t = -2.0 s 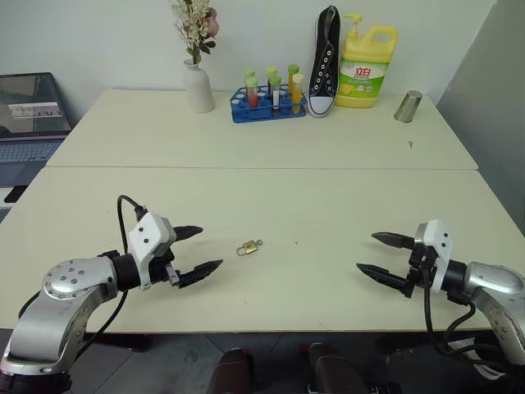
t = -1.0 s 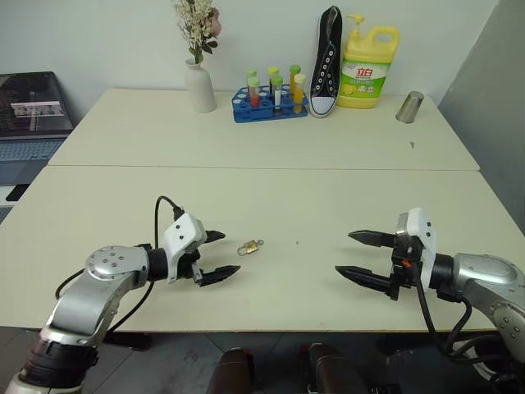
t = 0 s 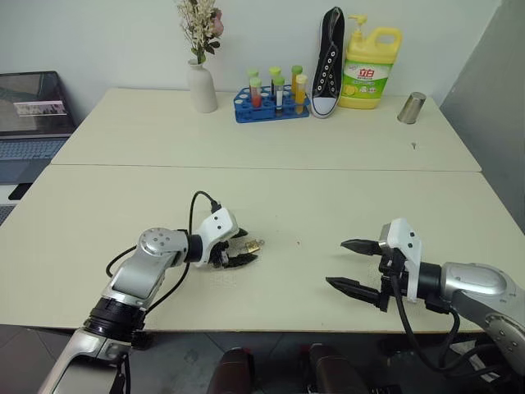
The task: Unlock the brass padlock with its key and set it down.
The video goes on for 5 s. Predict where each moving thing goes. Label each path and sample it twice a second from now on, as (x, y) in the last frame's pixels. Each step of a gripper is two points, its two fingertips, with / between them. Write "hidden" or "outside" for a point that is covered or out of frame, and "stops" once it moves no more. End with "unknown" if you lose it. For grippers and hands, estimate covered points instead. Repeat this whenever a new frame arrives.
brass padlock: (248, 248) (250, 247) (301, 224) (306, 222) (300, 219) stops
small silver key: (258, 243) (262, 244) (316, 223) (321, 223) (316, 219) stops
left gripper: (249, 233)/(258, 256) (255, 240)/(260, 250) (310, 216)/(309, 231) (316, 214)/(314, 227) (311, 210)/(309, 223) stops
right gripper: (340, 244)/(325, 278) (340, 240)/(325, 275) (368, 244)/(345, 273) (351, 218)/(332, 246) (327, 211)/(314, 237) (318, 212)/(311, 231) (315, 217)/(312, 225) (314, 218)/(313, 222) (310, 216)/(309, 219) (314, 211)/(309, 220) (312, 211)/(304, 228)

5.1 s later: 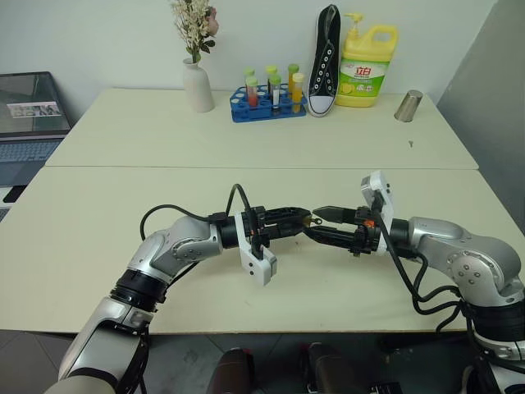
brass padlock: (300, 221) (299, 221) (298, 220) (296, 220) (304, 213) (310, 204) (309, 205) (309, 206) (311, 206) (311, 206) (312, 210)
left gripper: (310, 212)/(308, 227) (309, 208)/(307, 228) (308, 203)/(307, 230) (308, 199)/(306, 232) (296, 203)/(294, 225) (285, 209)/(283, 212) (304, 208)/(303, 211) (308, 210)/(306, 213) (306, 206)/(305, 209) (304, 201)/(303, 205) (296, 204)/(295, 213)
right gripper: (312, 211)/(303, 230) (308, 211)/(301, 227) (304, 213)/(298, 224) (299, 214)/(295, 222) (307, 207)/(305, 215) (314, 199)/(312, 207) (313, 199)/(311, 207) (314, 198)/(313, 206) (315, 198)/(314, 206) (316, 199)/(315, 207) (316, 205)/(315, 212)

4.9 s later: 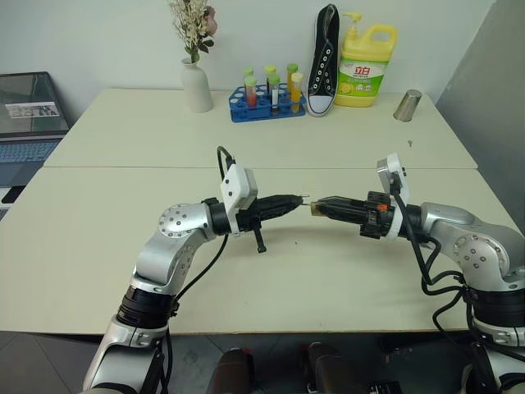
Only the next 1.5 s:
brass padlock: (312, 206) (312, 227) (305, 246) (313, 250)
left gripper: (303, 198)/(302, 201) (271, 227)/(268, 259) (270, 225)/(267, 268) (272, 226)/(271, 268)
right gripper: (316, 200)/(315, 208) (316, 222)/(314, 228) (307, 241)/(305, 245) (320, 248)/(317, 252)

